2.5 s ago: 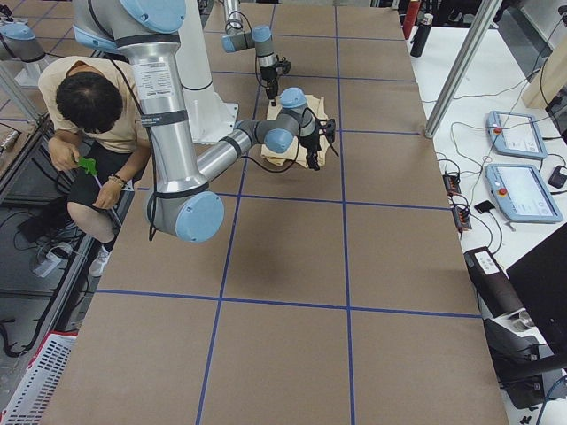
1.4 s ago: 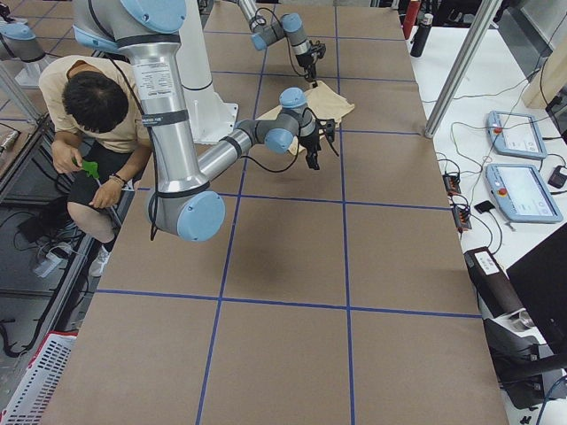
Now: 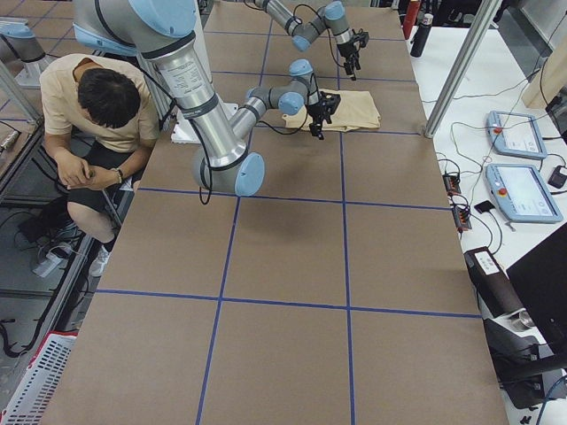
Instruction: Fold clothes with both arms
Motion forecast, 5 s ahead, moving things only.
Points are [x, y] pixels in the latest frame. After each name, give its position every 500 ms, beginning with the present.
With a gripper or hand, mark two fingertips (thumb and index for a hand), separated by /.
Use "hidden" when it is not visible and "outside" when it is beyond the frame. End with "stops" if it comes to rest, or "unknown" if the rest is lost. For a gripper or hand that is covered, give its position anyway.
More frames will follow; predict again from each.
pale yellow shirt: [331, 111] [331, 111] [331, 111] [331, 111] [331, 111] [326, 115] [321, 120] [316, 124] stops
hand on the left: [89, 174]/[85, 182] [85, 172]/[81, 179] [81, 169]/[78, 176] [79, 167]/[75, 174] [80, 167]/[76, 174] [80, 166]/[76, 174] [80, 166]/[76, 174] [79, 167]/[76, 175] stops
hand on the right: [88, 177]/[76, 186] [92, 186]/[83, 195] [95, 194]/[90, 205] [98, 200]/[95, 211] [98, 199]/[95, 209] [97, 201]/[97, 212] [96, 202]/[99, 215] [95, 202]/[98, 215] [93, 197]/[87, 203] [94, 198]/[89, 206] [95, 200]/[90, 209]
robot's right gripper: [330, 125]/[322, 140] [320, 124]/[314, 134] [313, 129]/[310, 133] [311, 129]/[310, 132] [311, 130]/[310, 130] [302, 138]/[302, 138] [292, 140]/[291, 141] [294, 127]/[289, 138] [286, 126]/[284, 137] [299, 110]/[300, 123] [291, 119]/[294, 131]

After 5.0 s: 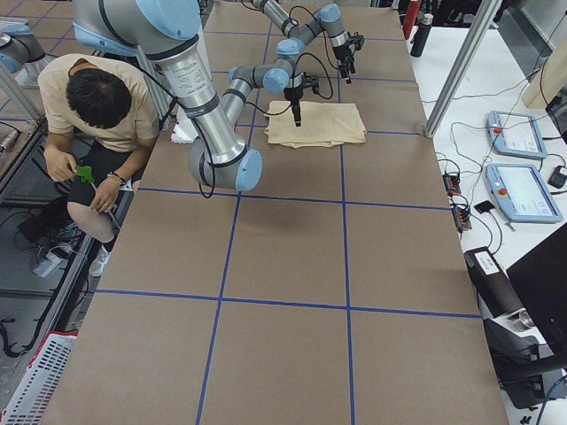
hand on the left: [75, 168]/[72, 176] [72, 162]/[68, 167] [68, 143]/[64, 144] [64, 125]/[60, 121] [63, 124]/[58, 120] [62, 124]/[56, 119] [61, 124]/[55, 118] [61, 124]/[54, 118] [61, 124]/[54, 117] [60, 124]/[53, 117] [69, 135]/[63, 132]
hand on the right: [95, 200]/[90, 209] [79, 171]/[74, 183] stops
robot's left gripper: [354, 75]/[349, 85] [353, 75]/[349, 85] [353, 76]/[349, 85] [353, 76]/[349, 85] [353, 76]/[349, 85] [353, 76]/[349, 85] [353, 76]/[348, 85] [352, 75]/[348, 84] [351, 75]/[347, 84] [350, 76]/[346, 85] [326, 86]/[323, 93]
robot's right gripper: [290, 121]/[293, 132] [283, 131]/[286, 141] [281, 138]/[285, 146] [280, 141]/[285, 149] [280, 155]/[286, 162] [293, 144]/[299, 152] [321, 135]/[325, 145] [331, 140]/[335, 149] [336, 152]/[341, 159] [341, 143]/[347, 152] [324, 131]/[326, 144]

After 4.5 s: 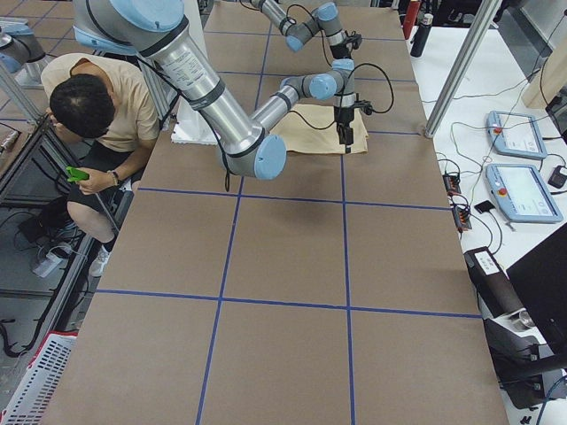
green-handled reacher tool: [93, 191] [93, 192] [94, 192] [94, 192] [101, 180] [108, 167] [113, 160] [114, 160] [114, 161] stops
hand on the left: [60, 124]/[53, 117] [69, 135]/[63, 132] [79, 147]/[73, 147] [88, 158]/[82, 162] [85, 160]/[80, 163] [83, 161]/[77, 164] [88, 159]/[83, 162] [95, 156]/[90, 160] [93, 152]/[89, 157] [90, 146]/[85, 151] [90, 142]/[86, 148]
hand on the right: [80, 170]/[75, 182] [80, 170]/[76, 182] [81, 171]/[77, 182] [81, 171]/[78, 182] [89, 160]/[87, 171] [96, 150]/[97, 159] [101, 147]/[100, 155] [102, 150]/[98, 157] [96, 151]/[92, 160] [91, 144]/[82, 152] [89, 141]/[79, 147]
robot's left gripper: [350, 76]/[346, 85] [326, 86]/[323, 93] [293, 95]/[290, 101] [283, 100]/[280, 107] [278, 105]/[276, 110] [276, 106]/[274, 111] stops
robot's right gripper: [341, 143]/[347, 152] [324, 131]/[326, 144] [305, 123]/[304, 139] [300, 125]/[299, 142] [299, 126]/[299, 143] [298, 127]/[298, 144] [296, 128]/[296, 144] [294, 134]/[293, 150] [288, 133]/[282, 148] [286, 134]/[278, 144] [284, 134]/[277, 144]

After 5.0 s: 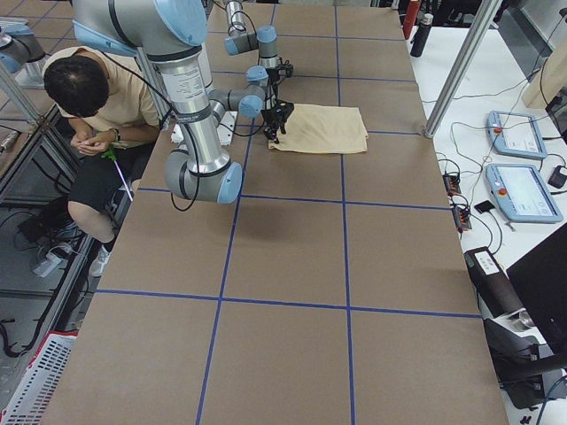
pale yellow shirt: [318, 129] [319, 129] [320, 128] [315, 128] [308, 128] [304, 130] [299, 132] [300, 133] [303, 132] stops
robot's left gripper: [275, 109]/[275, 109] [275, 109]/[275, 109] [275, 109]/[275, 109] [275, 108]/[275, 108] [265, 99]/[265, 100] [248, 90]/[248, 90] [269, 94]/[269, 94] [301, 95]/[301, 95] [317, 99]/[317, 100] [326, 91]/[323, 98] [335, 78]/[328, 88]
robot's right gripper: [284, 134]/[277, 144] [284, 134]/[278, 142] [283, 137]/[282, 138] [283, 135]/[282, 135] [267, 125]/[266, 125] [252, 116]/[252, 117] [279, 124]/[278, 125] [302, 124]/[302, 125] [317, 129]/[316, 130] [327, 124]/[324, 131] [319, 108]/[311, 122]

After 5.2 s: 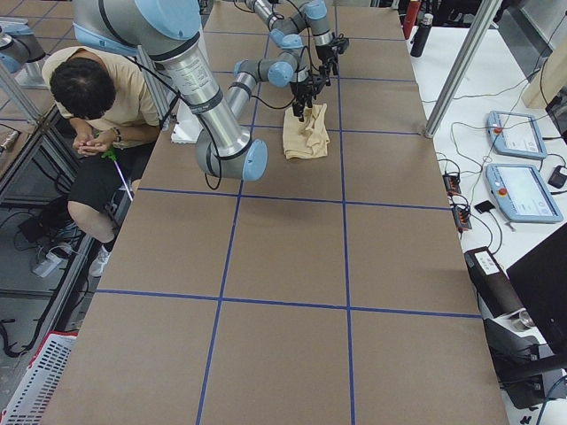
hand on the right: [89, 143]/[79, 149] [92, 146]/[82, 150] [92, 145]/[83, 148] [92, 143]/[84, 146] [95, 149]/[87, 151] [100, 146]/[93, 150] [106, 138]/[101, 145] [103, 137]/[97, 144] [97, 138]/[88, 144] [90, 139]/[80, 144] [95, 146]/[87, 152]
robot's left gripper: [336, 77]/[329, 87] [335, 76]/[328, 86] [334, 74]/[327, 84] [333, 73]/[326, 83] [328, 65]/[321, 74] [318, 38]/[310, 48] [326, 6]/[319, 16] outside outside outside outside
robot's right gripper: [311, 109]/[303, 122] [302, 116]/[295, 128] [328, 125]/[324, 135] [353, 123]/[350, 133] [356, 123]/[353, 137] [352, 156]/[355, 173] [333, 217]/[340, 242] [305, 270]/[306, 301] [285, 292]/[282, 325] [286, 282]/[284, 315] [288, 274]/[287, 306]

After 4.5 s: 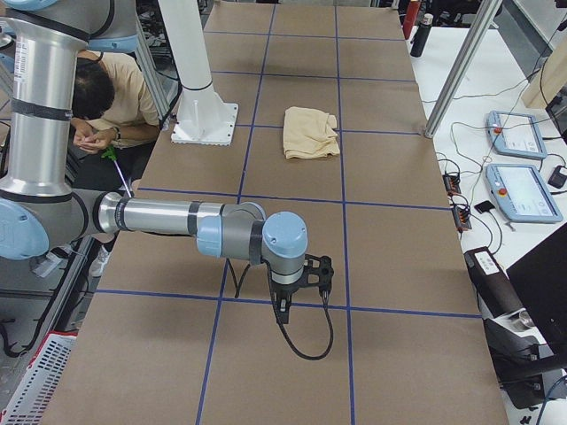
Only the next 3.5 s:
hand on the left: [91, 137]/[87, 144] [91, 143]/[86, 149] [91, 148]/[86, 154] [90, 153]/[85, 159] [107, 147]/[105, 159] [103, 142]/[101, 152] [98, 137]/[95, 145] [97, 135]/[92, 142]
hand on the right: [90, 139]/[80, 144] [95, 146]/[87, 152] [100, 154]/[93, 159] [105, 161]/[100, 166] [106, 171]/[99, 174] stops

